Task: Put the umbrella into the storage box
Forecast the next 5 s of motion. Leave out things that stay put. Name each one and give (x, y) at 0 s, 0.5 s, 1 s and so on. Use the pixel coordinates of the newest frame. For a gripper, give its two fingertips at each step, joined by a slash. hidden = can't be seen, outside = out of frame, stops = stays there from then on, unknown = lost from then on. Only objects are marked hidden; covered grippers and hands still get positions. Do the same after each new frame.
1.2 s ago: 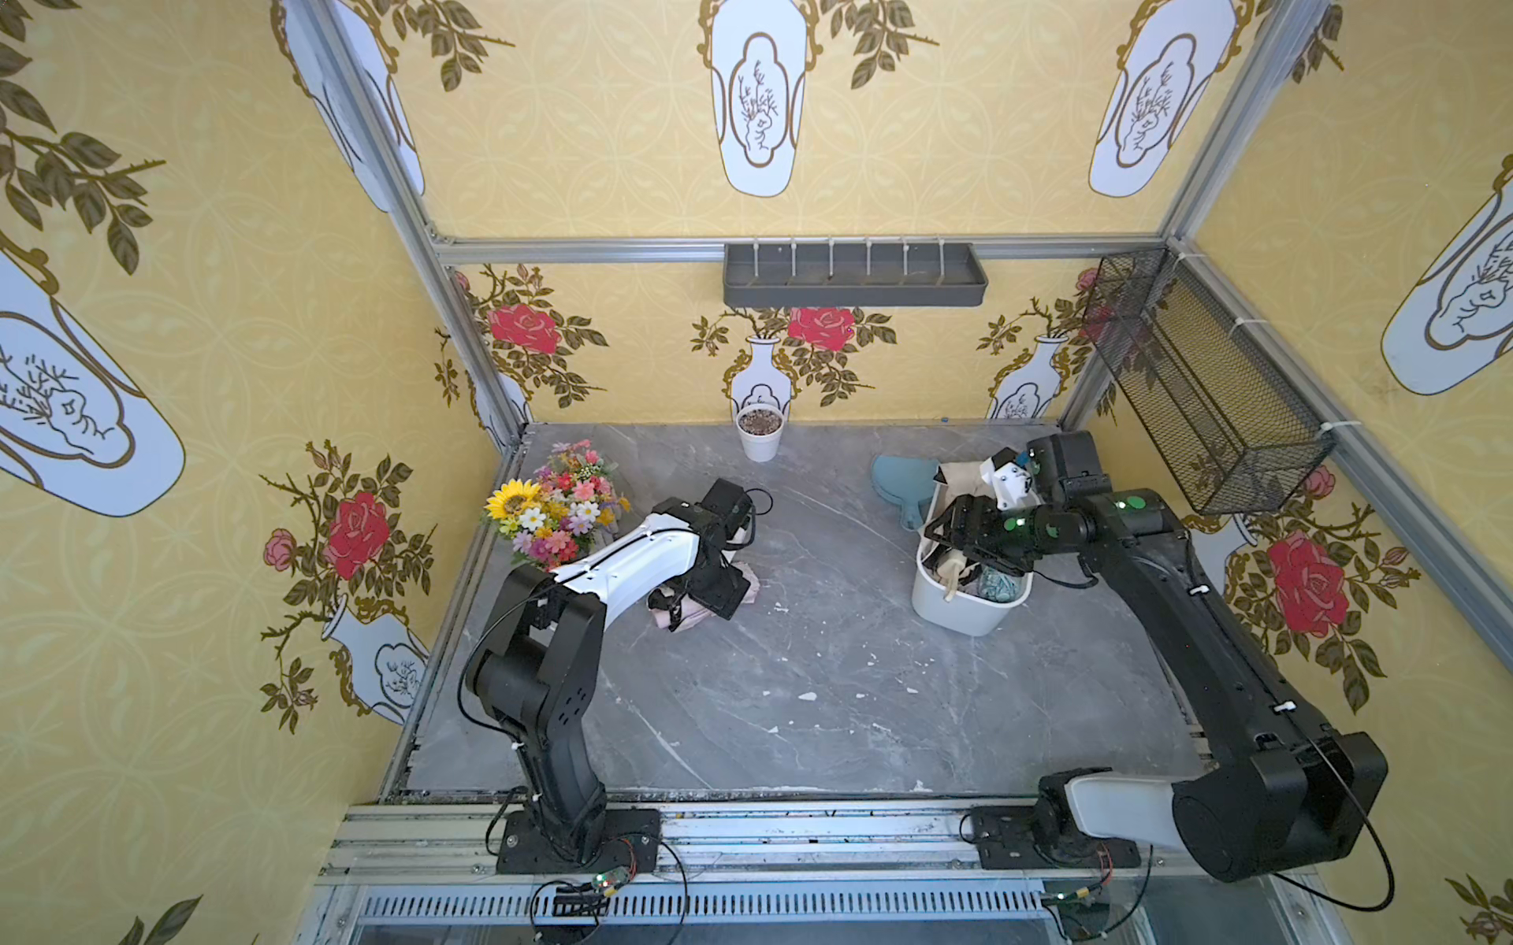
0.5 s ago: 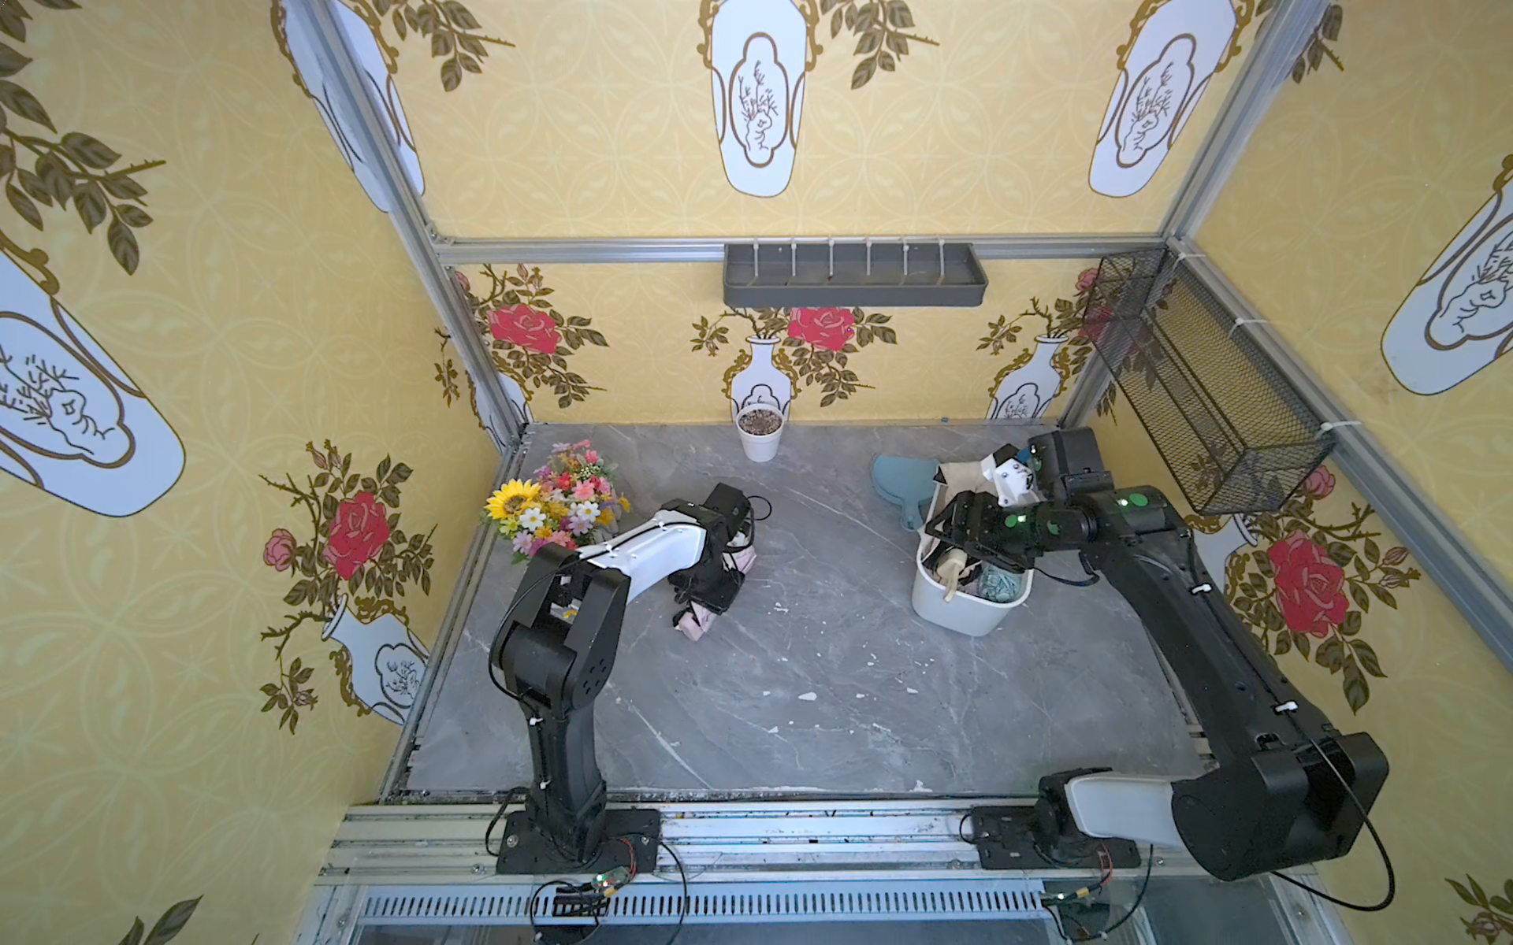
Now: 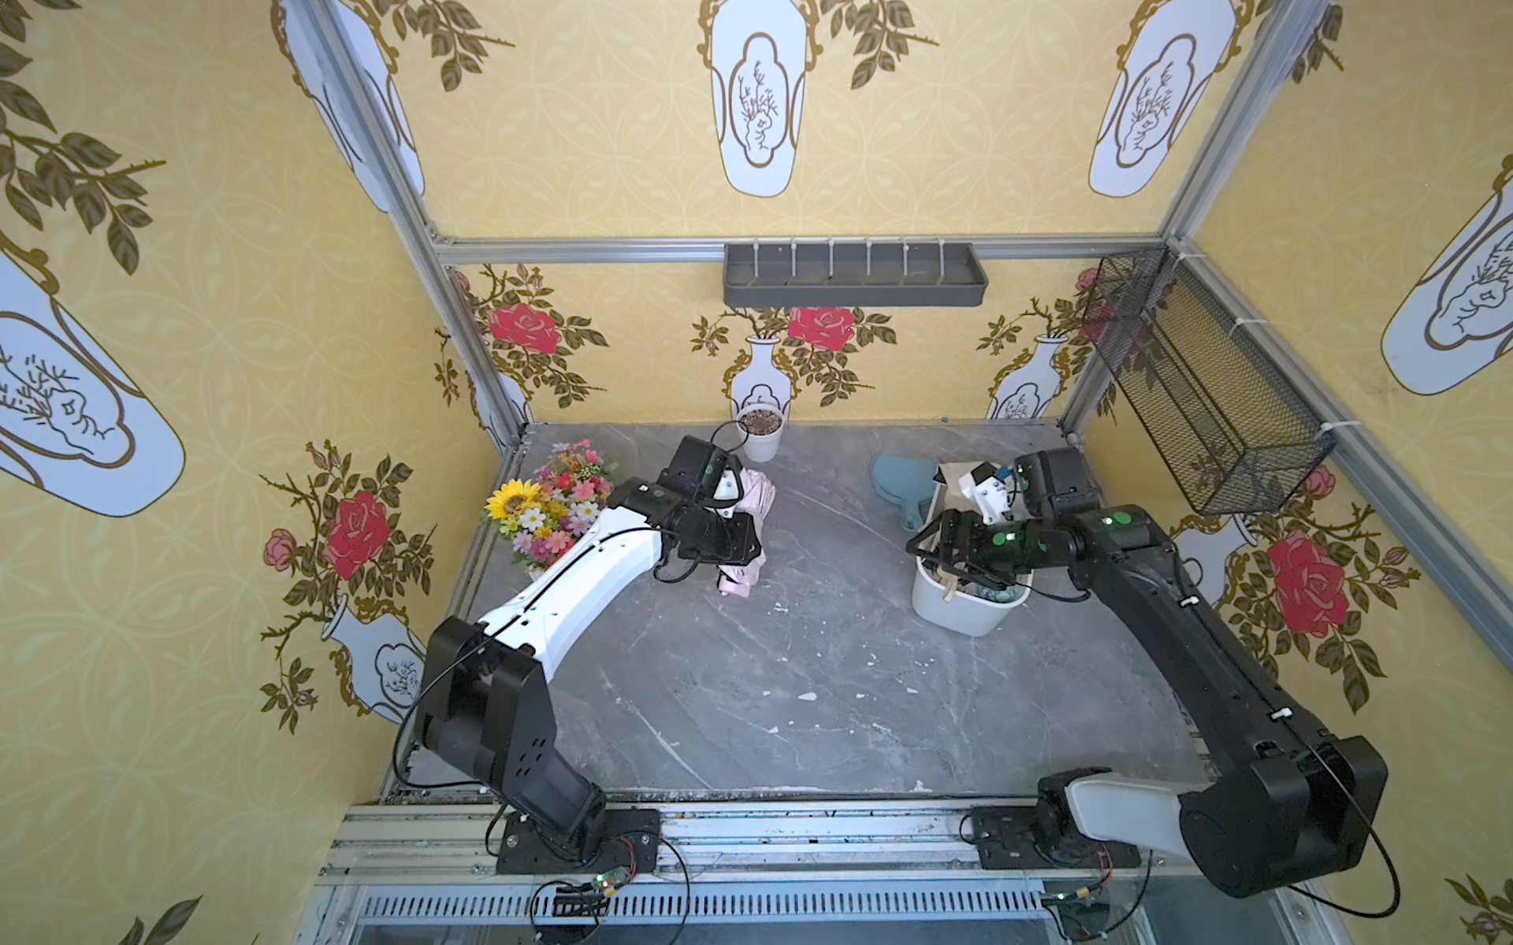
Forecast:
pink folded umbrella: (745, 532) (809, 491) (836, 503) (852, 510) (899, 512) (973, 525) (1002, 535) (999, 540) stops
robot's left gripper: (740, 545)/(758, 548) (816, 506)/(828, 504) (841, 520)/(850, 521) (857, 526)/(867, 528) (806, 527)/(829, 526) (758, 550)/(790, 549) (753, 567)/(786, 565) (756, 573)/(789, 570) (755, 575)/(788, 572) (706, 557)/(750, 553) (583, 579)/(644, 570)
robot's right gripper: (908, 548)/(940, 565) (847, 531)/(869, 543) (841, 488)/(857, 501) (844, 490)/(851, 496) (886, 489)/(897, 496) (978, 502)/(993, 513) (999, 512)/(1017, 523) (988, 522)/(1005, 532) (972, 528)/(1002, 543) (1002, 520)/(1041, 536) (986, 583)/(1036, 589)

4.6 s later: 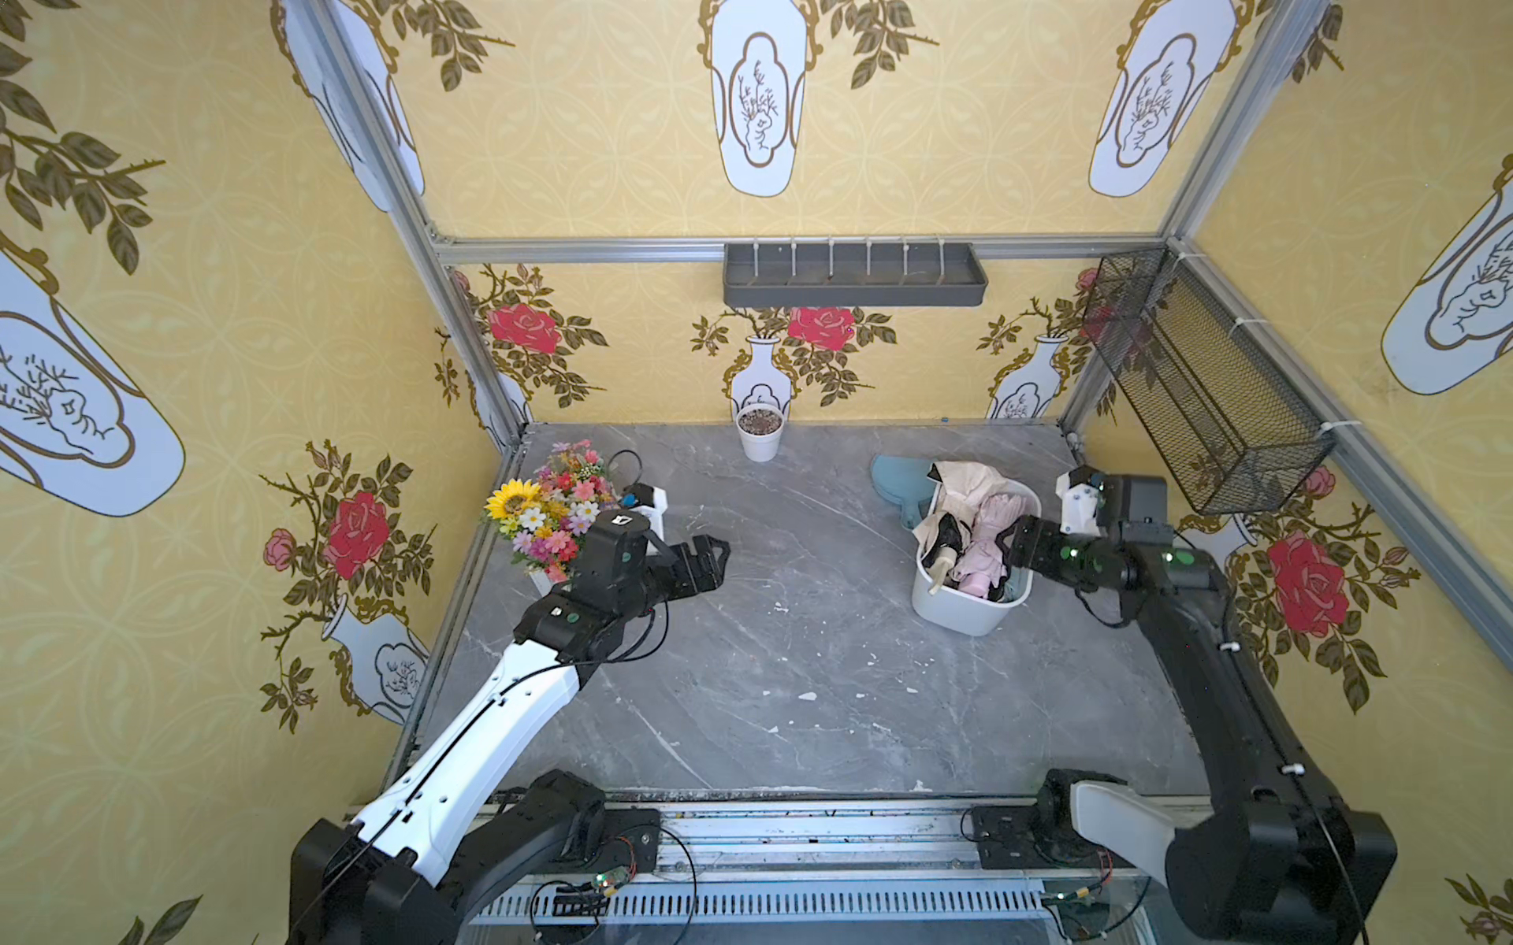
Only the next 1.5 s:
robot's left gripper: (671, 554)/(723, 548) (559, 592)/(619, 577) (549, 596)/(607, 581) (545, 582)/(604, 568)
robot's right gripper: (997, 542)/(1041, 556) (987, 580)/(1037, 584) (988, 555)/(1037, 557) (978, 537)/(1032, 540)

